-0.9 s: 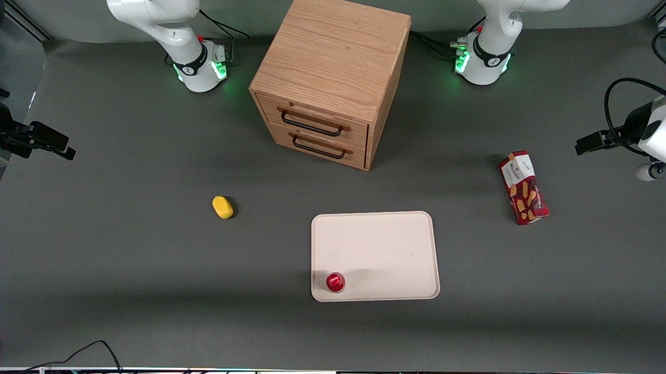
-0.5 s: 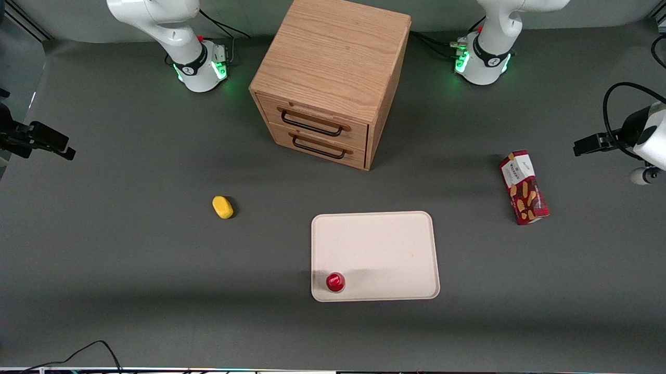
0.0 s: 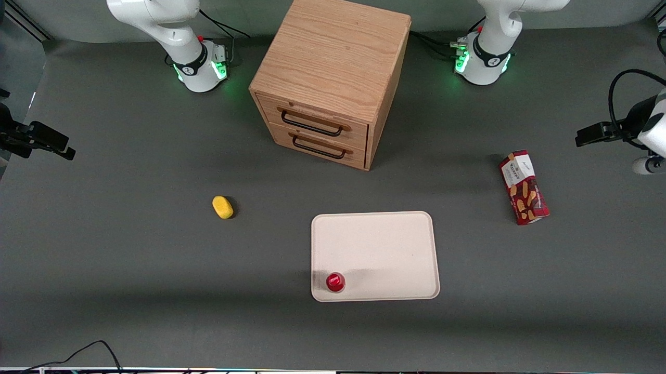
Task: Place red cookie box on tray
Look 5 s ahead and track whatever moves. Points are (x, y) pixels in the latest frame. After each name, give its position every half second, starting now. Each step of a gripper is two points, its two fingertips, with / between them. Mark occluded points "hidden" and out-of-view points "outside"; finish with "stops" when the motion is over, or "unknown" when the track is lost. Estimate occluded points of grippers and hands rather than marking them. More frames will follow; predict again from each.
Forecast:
red cookie box: (524, 188) (524, 188) (524, 188) (524, 188) (524, 186) (524, 183) (491, 196) (448, 214) (423, 228) (416, 240) (410, 249)
right gripper: (645, 172)/(659, 169) (626, 173)/(648, 169) (569, 186)/(595, 182) (522, 194)/(545, 188) (519, 192)/(541, 186) (518, 190)/(539, 184) (487, 203)/(507, 197) (444, 222)/(463, 214) (419, 237)/(438, 228) (411, 248)/(430, 240) (405, 257)/(425, 249)

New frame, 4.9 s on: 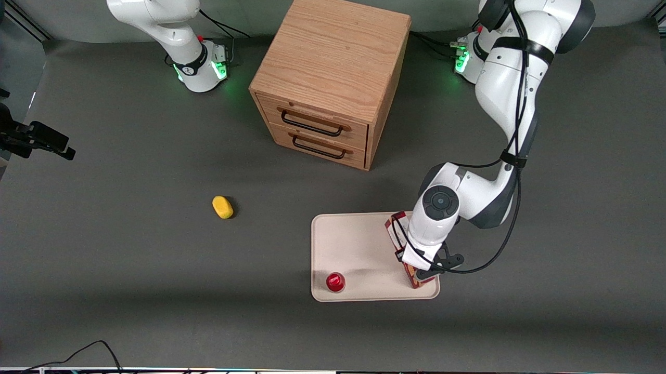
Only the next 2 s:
right gripper: (404, 258)/(423, 249) (415, 256)/(438, 248) (439, 250)/(465, 241) (518, 221)/(545, 215) (566, 204)/(593, 199)

